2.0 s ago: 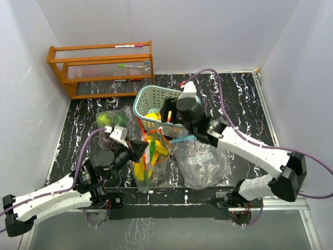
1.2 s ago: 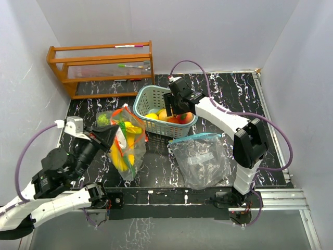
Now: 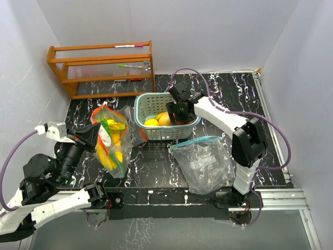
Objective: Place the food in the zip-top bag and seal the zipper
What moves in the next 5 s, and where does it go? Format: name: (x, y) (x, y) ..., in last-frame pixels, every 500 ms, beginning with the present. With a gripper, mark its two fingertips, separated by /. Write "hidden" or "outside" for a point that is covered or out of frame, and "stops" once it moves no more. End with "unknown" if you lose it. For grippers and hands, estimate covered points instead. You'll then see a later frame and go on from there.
orange-zipper bag with bananas: (111, 141) (108, 142) (108, 142) (107, 142) (107, 142) (107, 143) (107, 144) (106, 144) (105, 144) (106, 145) (109, 145)
small orange pumpkin: (178, 122) (173, 122) (166, 121) (157, 120) (148, 118) (148, 119) (148, 119) (150, 120) (153, 121) stops
yellow lemon: (151, 124) (151, 128) (150, 128) (150, 128) (150, 128) (151, 129) (151, 130) (154, 131) (158, 131) stops
off-white toy mushroom: hidden hidden hidden hidden (173, 123) (173, 124) (173, 125) hidden hidden (180, 123) (180, 124)
robot's left gripper: (99, 122)/(100, 122) (94, 123)/(95, 123) (95, 123)/(95, 123) (95, 123)/(95, 123) (96, 123)/(96, 123) (96, 123)/(96, 123) (95, 124)/(96, 124) (93, 125)/(93, 125) (93, 126)/(93, 126) (94, 126)/(94, 126) (100, 125)/(101, 125)
robot's right gripper: (173, 125)/(186, 122) (171, 127)/(182, 124) (163, 120)/(174, 118) (147, 116)/(157, 113) (149, 116)/(166, 111) (159, 118)/(173, 113) (164, 128)/(176, 123) (171, 133)/(182, 127) (180, 132)/(185, 129) (176, 127)/(178, 127) (170, 124)/(179, 119)

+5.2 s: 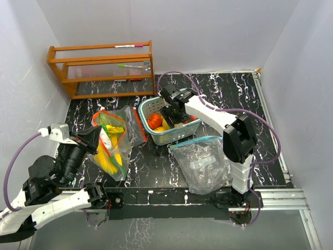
robot's left gripper: (100, 125)/(101, 125) (94, 126)/(95, 126) (94, 126)/(94, 126) (95, 126)/(95, 126) (100, 125)/(101, 125) (96, 126)/(96, 126) stops
robot's right gripper: (173, 128)/(183, 122) (180, 135)/(191, 129) (186, 134)/(191, 131) (182, 130)/(183, 130) (177, 124)/(186, 120) (181, 132)/(193, 127) (189, 132)/(193, 131) (181, 127)/(182, 126) (178, 125)/(187, 122) (179, 135)/(190, 131) (183, 135)/(191, 132)

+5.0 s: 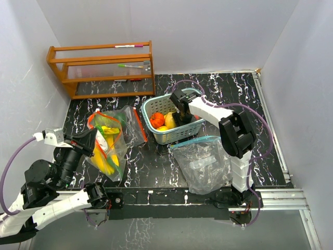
orange-zipper bag with bananas: (107, 145) (108, 146) (109, 145) (110, 145) (110, 145) (111, 145) (114, 144) (118, 144) (118, 143) (115, 144) (113, 144)
light blue plastic basket: (174, 116) (174, 116) (175, 115) (176, 115) (177, 114) (178, 114) (178, 114) (178, 114) (177, 116) (180, 114) (182, 113)
small orange pumpkin: (157, 120) (157, 120) (157, 120) (158, 120) (159, 119) (160, 119) (160, 119) (160, 119) (161, 122) (163, 121) (164, 119)
yellow pear: (172, 120) (172, 120) (173, 120) (173, 120) (174, 119) (175, 119) (175, 119) (175, 119) (175, 120) (177, 118) (178, 116)
yellow lemon: (162, 130) (163, 130) (163, 130) (164, 130) (165, 129) (166, 129) (166, 129) (166, 129) (168, 131) (170, 130) (172, 129)
robot's left gripper: (96, 127)/(96, 127) (95, 128)/(95, 128) (97, 127)/(98, 127) (99, 126)/(100, 126) (98, 126)/(99, 126) (98, 126)/(99, 127) (102, 125)/(103, 125) (110, 124)/(111, 124) (108, 124)/(109, 124) (104, 125)/(105, 125) (104, 125)/(104, 125)
robot's right gripper: (183, 135)/(191, 132) (185, 135)/(186, 134) (179, 120)/(180, 120) (179, 132)/(188, 129) (177, 137)/(186, 134) (181, 135)/(183, 134) (179, 115)/(180, 114) (178, 116)/(184, 113) (178, 128)/(189, 122) (180, 133)/(191, 128) (184, 128)/(189, 126)

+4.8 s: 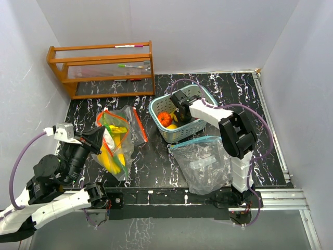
orange-zipper bag with bananas: (113, 144) (114, 144) (118, 144) (136, 146) (145, 147) (145, 147) (144, 148) (143, 150) (142, 154) (138, 157) (133, 158)
small red chili pepper: hidden hidden hidden (164, 102) (152, 123) hidden hidden hidden hidden hidden hidden
robot's left gripper: (104, 125)/(104, 125) (104, 125)/(104, 125) (109, 124)/(110, 124) (133, 126)/(133, 126) (144, 127)/(144, 127) (144, 127)/(144, 127) (144, 127)/(144, 127) (143, 129)/(144, 129) (140, 135)/(141, 135) (135, 139)/(135, 139) (128, 140)/(128, 140)
robot's right gripper: (185, 130)/(189, 129) (180, 108)/(186, 107) (176, 106)/(181, 105) (165, 101)/(168, 98) (151, 128)/(154, 124) (149, 136)/(153, 133) (148, 142)/(155, 136) (148, 130)/(158, 123) (163, 118)/(177, 114) (176, 115)/(189, 112) (180, 123)/(192, 120)

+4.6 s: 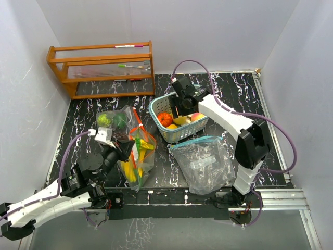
orange-zipper bag with bananas: (137, 157) (132, 158) (130, 158) (130, 159) (130, 159) (131, 159) stops
robot's left gripper: (133, 139)/(134, 139) (127, 140)/(127, 140) (126, 140)/(126, 140) (126, 141)/(126, 141) (127, 140)/(128, 140) (127, 140)/(128, 140) (128, 140)/(128, 140) (127, 140)/(128, 140) (127, 140)/(127, 140) (131, 140)/(132, 140) (131, 139)/(132, 139)
robot's right gripper: (176, 116)/(188, 113) (180, 124)/(192, 121) (184, 127)/(193, 125) (188, 126)/(189, 126) (185, 108)/(194, 106) (188, 105)/(200, 102) (182, 108)/(195, 107) (187, 111)/(192, 111) (188, 100)/(189, 100) (182, 103)/(192, 101) (180, 111)/(194, 110)

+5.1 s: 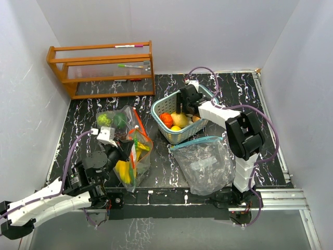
orange-zipper bag with bananas: (133, 159) (133, 159) (134, 159) (132, 157) (128, 153) (128, 151) (129, 151) (129, 152) (126, 152) (128, 153) (131, 153)
light blue plastic basket: (183, 114) (182, 114) (182, 115) (184, 117) (187, 121) (189, 123) (187, 123) stops
small orange pumpkin: (165, 120) (165, 121) (164, 121) (166, 122) (169, 125) (170, 127) (169, 126) (167, 126) stops
yellow pear: (179, 120) (178, 120) (178, 120) (180, 122) (182, 126) (184, 128) (182, 128) stops
yellow lemon: (175, 130) (175, 131) (174, 131) (175, 133) (176, 136) (177, 138) (175, 138) (173, 137) stops
pink-red peach: (198, 118) (197, 119) (198, 119) (201, 122) (204, 127) (205, 130) (204, 131) stops
off-white toy mushroom: (189, 117) (189, 116) (188, 116) hidden hidden (195, 129) (194, 128) stops
small yellow banana: hidden (183, 115) (183, 115) (183, 117) (185, 120) (186, 122) (184, 122) stops
robot's left gripper: (132, 140)/(133, 140) (132, 140)/(133, 140) (132, 140)/(133, 140) (135, 139)/(136, 140) (125, 133)/(125, 133) (125, 132)/(126, 132) (124, 132)/(125, 132) (123, 133)/(123, 133) (121, 134)/(122, 134) (122, 133)/(122, 133) (127, 133)/(127, 133)
robot's right gripper: (180, 109)/(194, 110) (187, 111)/(189, 111) (188, 102)/(189, 102) (186, 115)/(187, 114) (190, 129)/(191, 128) (189, 124)/(202, 123) (189, 120)/(202, 120) (192, 122)/(203, 122) (194, 123)/(196, 123) (192, 114)/(193, 114) (185, 118)/(199, 118)

